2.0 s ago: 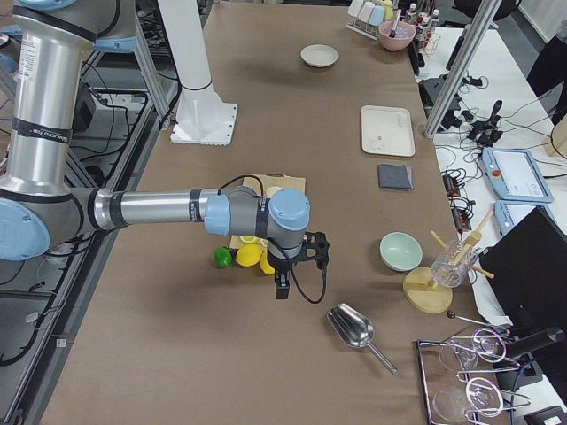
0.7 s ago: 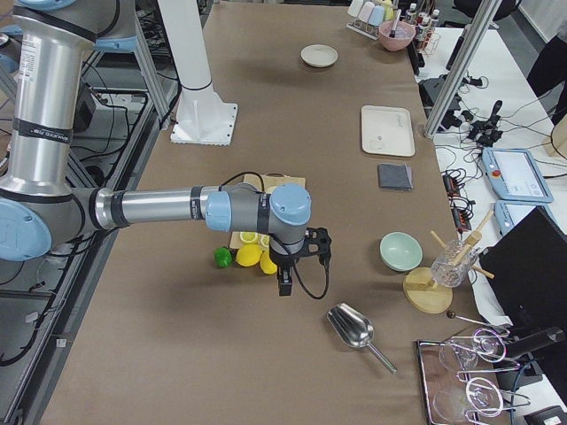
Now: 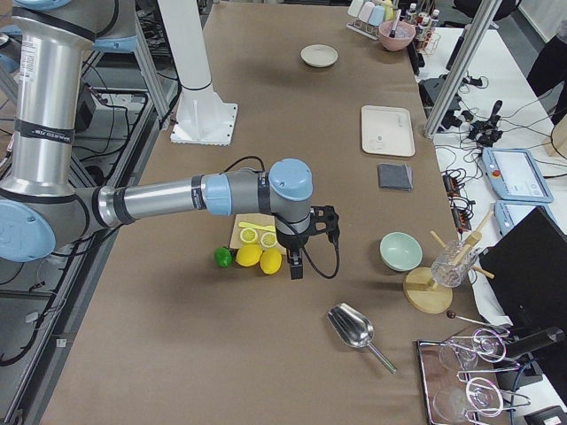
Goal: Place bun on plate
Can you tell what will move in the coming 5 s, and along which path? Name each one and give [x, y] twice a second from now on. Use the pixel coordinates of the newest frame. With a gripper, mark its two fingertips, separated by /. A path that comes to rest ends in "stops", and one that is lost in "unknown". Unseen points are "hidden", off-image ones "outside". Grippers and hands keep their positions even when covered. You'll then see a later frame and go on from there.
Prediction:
round cream plate: [319, 56] [319, 56] [319, 56] [319, 56] [319, 56] [319, 56] [319, 56] [323, 55] [328, 55] [327, 68] [322, 90]
robot's left gripper: outside outside outside outside/[321, 2] [322, 23]/[319, 29] [321, 38]/[318, 44] [320, 43]/[318, 47] [319, 47]/[318, 49] [323, 46]/[323, 46] [331, 54]/[331, 54] [327, 84]/[327, 84]
robot's right gripper: [292, 246]/[297, 275] [313, 232]/[318, 263] [317, 232]/[321, 263] [323, 214]/[325, 242] [321, 208]/[323, 234] stops

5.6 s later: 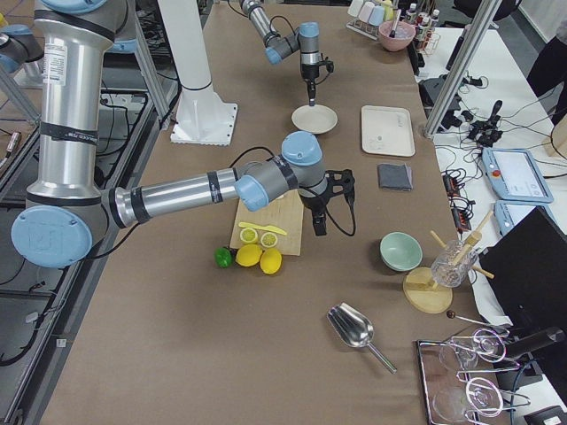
small pale bun: [275, 193] [275, 193] [275, 193] [275, 193] [275, 193] [275, 193] [275, 193] [275, 193] [280, 180] [286, 165] [292, 149]
robot's left gripper: [310, 106]/[310, 106] [307, 105]/[308, 109] [321, 80]/[324, 85] [336, 41]/[337, 48] [344, 11]/[342, 20] [342, 6]/[340, 15] stops
robot's right gripper: [321, 206]/[323, 232] [321, 203]/[322, 230] [317, 182]/[316, 205] [293, 173]/[293, 193] [275, 175]/[276, 193] [273, 184]/[275, 201] [273, 187]/[275, 201] [274, 188]/[276, 197] [279, 182]/[280, 190] [288, 158]/[288, 164] [303, 123]/[302, 128]

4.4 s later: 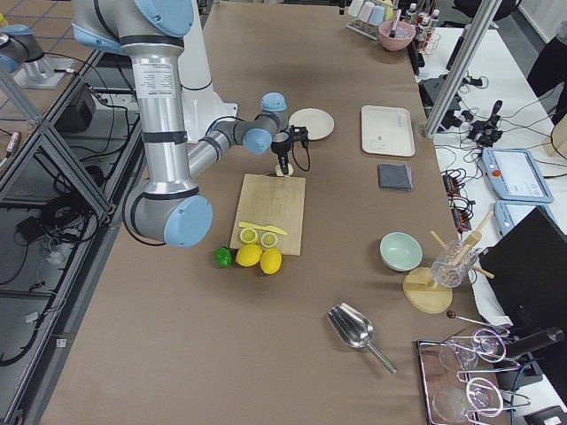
small pale bun: [284, 170] [290, 154] [296, 138] [302, 122] stops
robot's left gripper: [342, 6]/[339, 15] [342, 5]/[340, 14] [341, 5]/[339, 14] [341, 4]/[339, 13] outside outside outside stops
robot's right gripper: [285, 168]/[286, 174] [299, 131]/[298, 136] [307, 114]/[306, 119] [307, 108]/[306, 119] [321, 112]/[321, 126] [332, 126]/[334, 142] [329, 162]/[331, 181] [298, 240]/[304, 267] [274, 267]/[276, 298] [268, 275]/[269, 307] [269, 275]/[269, 306]

